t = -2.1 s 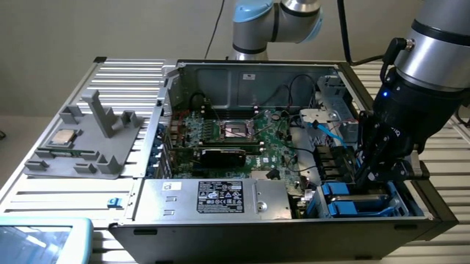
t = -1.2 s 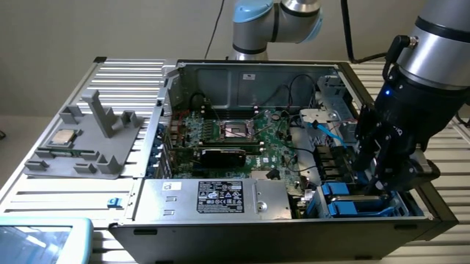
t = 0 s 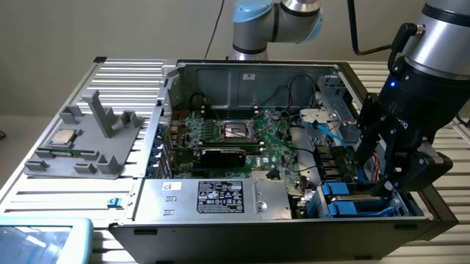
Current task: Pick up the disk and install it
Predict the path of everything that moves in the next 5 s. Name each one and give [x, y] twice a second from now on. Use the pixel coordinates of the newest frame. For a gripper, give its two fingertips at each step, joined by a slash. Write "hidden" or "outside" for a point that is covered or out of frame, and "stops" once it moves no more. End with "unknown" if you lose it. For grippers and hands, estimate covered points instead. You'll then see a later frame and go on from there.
gripper: [379, 194]/[360, 162] [379, 194]/[360, 162] [379, 194]/[360, 161] [381, 191]/[362, 158] [385, 186]/[365, 153] [385, 185]/[365, 153] [385, 185]/[365, 152] [385, 185]/[365, 152] [383, 183]/[366, 156] [379, 179]/[368, 161] [375, 173]/[371, 168]

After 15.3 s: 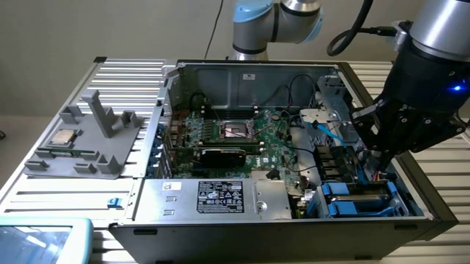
gripper: [376, 166]/[375, 166] [376, 166]/[376, 166] [376, 166]/[376, 166] [376, 166]/[376, 166] [377, 168]/[376, 168] [377, 175]/[377, 175] [373, 178]/[372, 178] [371, 179]/[371, 179] [370, 181]/[369, 181] [368, 182]/[368, 182] [366, 185]/[365, 185]

